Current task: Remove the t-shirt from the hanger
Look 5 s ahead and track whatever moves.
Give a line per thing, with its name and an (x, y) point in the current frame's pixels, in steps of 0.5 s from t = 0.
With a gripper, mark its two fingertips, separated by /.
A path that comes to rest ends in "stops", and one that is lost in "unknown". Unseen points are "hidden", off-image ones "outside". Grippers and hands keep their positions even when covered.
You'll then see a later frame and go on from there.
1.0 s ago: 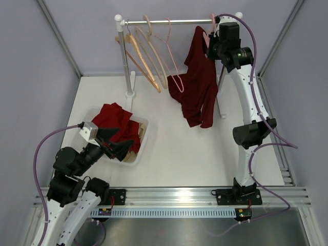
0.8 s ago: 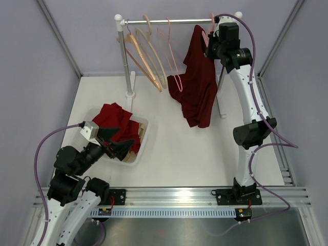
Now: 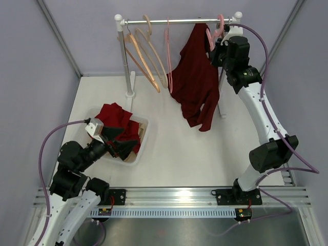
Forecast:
dark red t-shirt: (196, 79) (199, 101) (202, 105) (201, 107) (199, 104) (196, 104) (192, 112) (190, 113) (185, 112) (115, 99) (108, 114)
thick pink plastic hanger: (211, 52) (212, 78) (216, 87) (215, 89) (213, 88) (214, 95) (219, 124) (225, 130) (229, 136) (220, 146) (216, 145)
robot's left gripper: (125, 129)/(138, 140) (155, 140)/(162, 154) (198, 148)/(209, 166) (214, 157)/(214, 157) (203, 186)/(203, 186) (187, 172)/(187, 172) (193, 114)/(197, 116) (200, 105)/(201, 105) (164, 98)/(165, 98) (98, 66)/(98, 66) (92, 82)/(92, 83)
robot's right gripper: (212, 54)/(213, 54) (212, 87)/(213, 87) (218, 95)/(219, 96) (217, 98)/(217, 98) (215, 91)/(216, 91) (221, 93)/(222, 93) (231, 135)/(231, 134) (239, 146)/(239, 145) (241, 141)/(241, 141) (228, 151)/(229, 150) (226, 149)/(227, 149)

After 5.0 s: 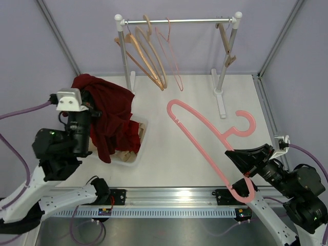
dark red t-shirt: (108, 113) (113, 126) (117, 131) stops
thick pink plastic hanger: (216, 146) (214, 137) (214, 122) (213, 106) (219, 99) (210, 74) (199, 57) (192, 54) (193, 51) (196, 54) (196, 54)
robot's left gripper: (91, 82)/(91, 82) (92, 102)/(92, 102) (102, 136)/(104, 135) (97, 145)/(111, 134) (78, 136)/(95, 128) (105, 133)/(122, 138) (110, 135)/(126, 144) stops
robot's right gripper: (227, 150)/(227, 149) (225, 141)/(225, 140) (219, 122)/(220, 122) (214, 104)/(215, 104) (228, 101)/(228, 101) (209, 76)/(210, 76) (204, 48)/(205, 48) (195, 52)/(196, 52) (192, 66)/(206, 67) (208, 93)/(221, 91) (229, 129)/(242, 124)

